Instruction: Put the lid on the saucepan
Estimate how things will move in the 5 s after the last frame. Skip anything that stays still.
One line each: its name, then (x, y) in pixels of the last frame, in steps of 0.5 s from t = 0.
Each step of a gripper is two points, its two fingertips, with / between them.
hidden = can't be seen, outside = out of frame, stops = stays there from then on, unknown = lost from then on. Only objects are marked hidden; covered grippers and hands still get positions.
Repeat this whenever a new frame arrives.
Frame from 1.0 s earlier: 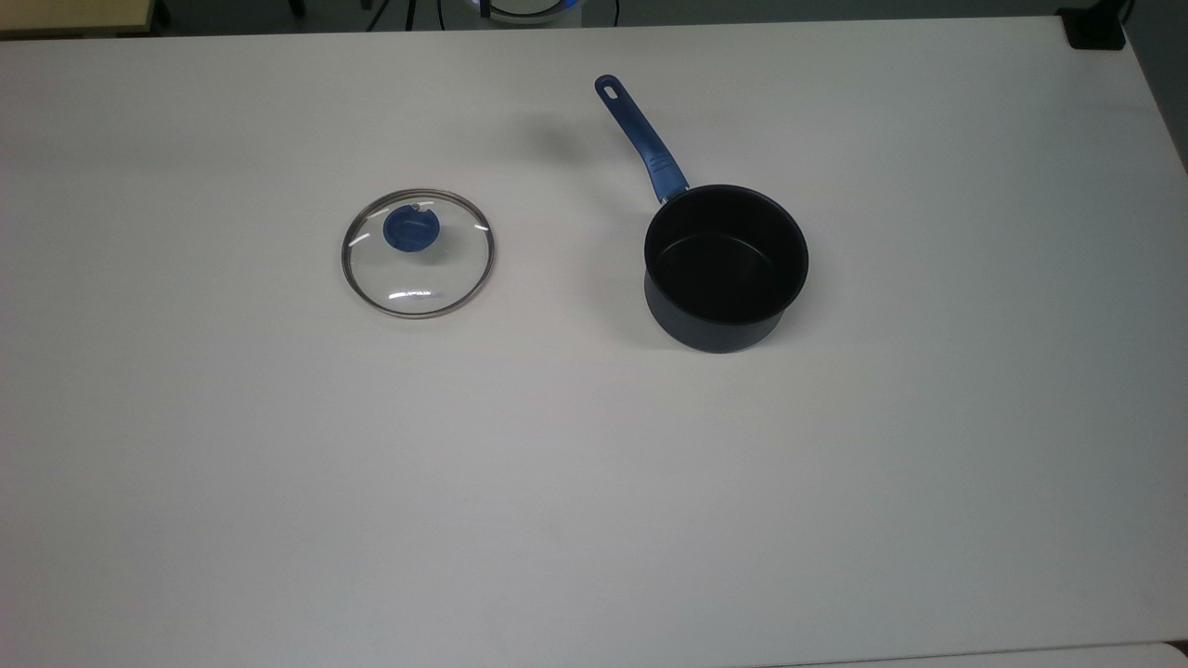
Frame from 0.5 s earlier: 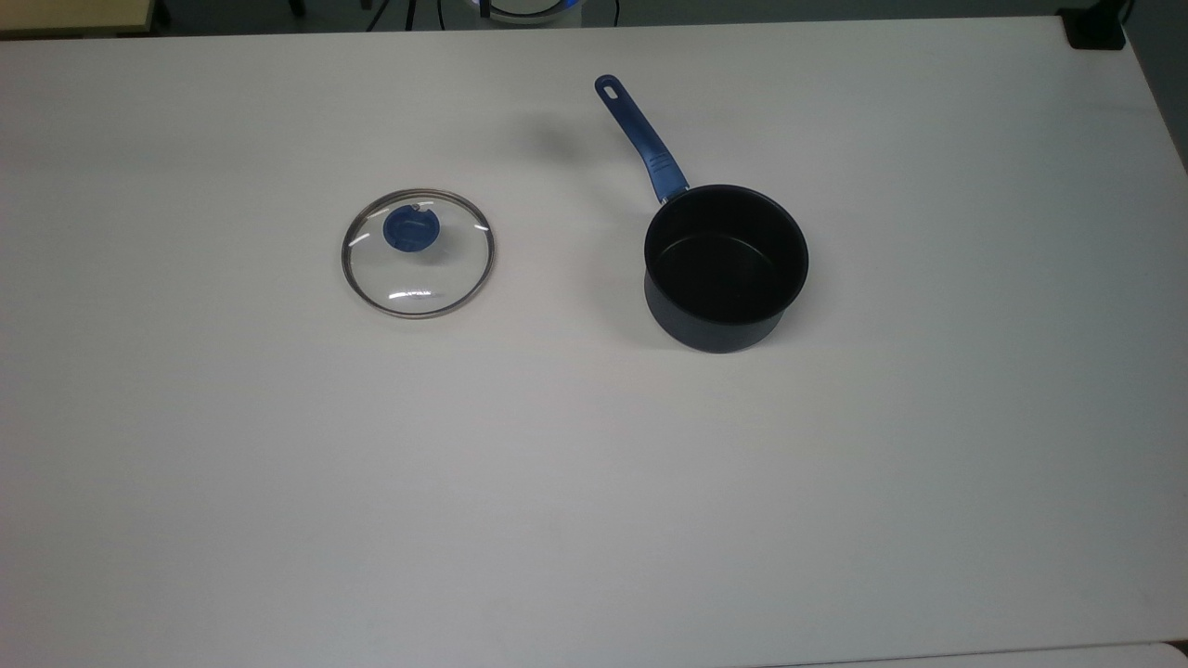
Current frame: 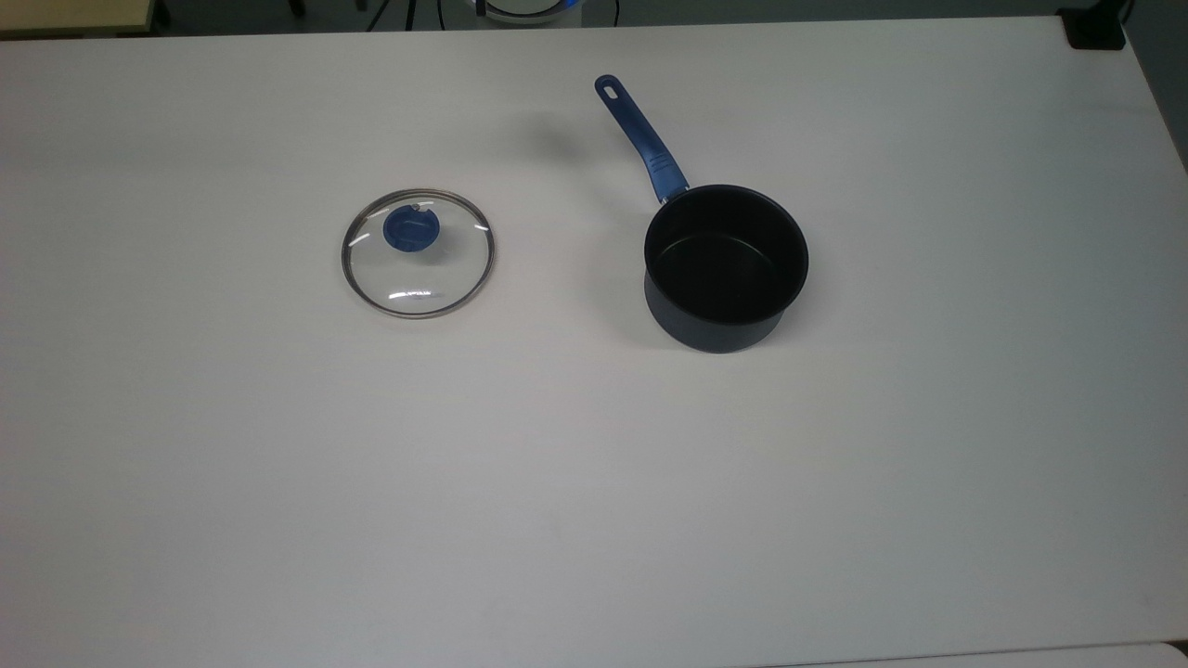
glass lid with blue knob: (418, 250) (418, 250) (418, 250) (418, 251) (423, 254) (425, 256) (425, 256) (441, 252) (553, 186) (693, 218) (746, 244)
gripper: (368, 6)/(474, 9) (322, 75)/(417, 76) (340, 170)/(420, 184) (349, 221)/(421, 244) (357, 225)/(428, 249) (355, 228)/(429, 251) (392, 237)/(458, 256) (411, 237)/(462, 250) (518, 164)/(581, 171) (708, 185)/(773, 188) (720, 222)/(781, 228)

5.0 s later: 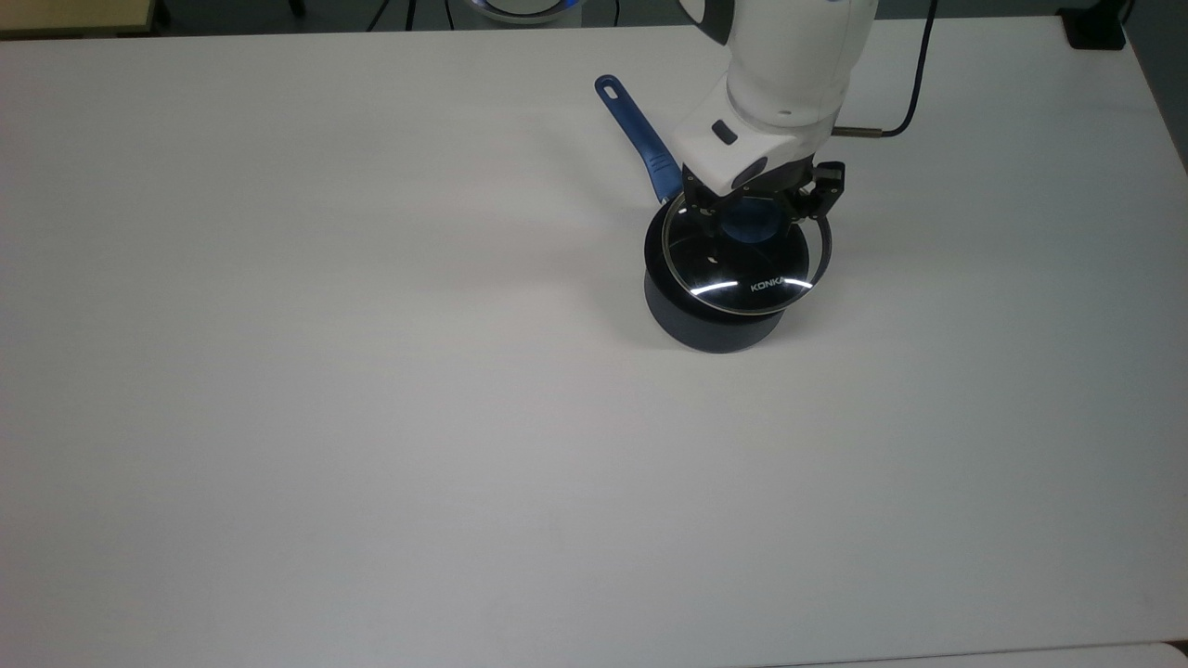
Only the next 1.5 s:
gripper: (720, 222)/(781, 227) (714, 233)/(775, 241) (702, 225)/(792, 236) (566, 90)/(667, 112)

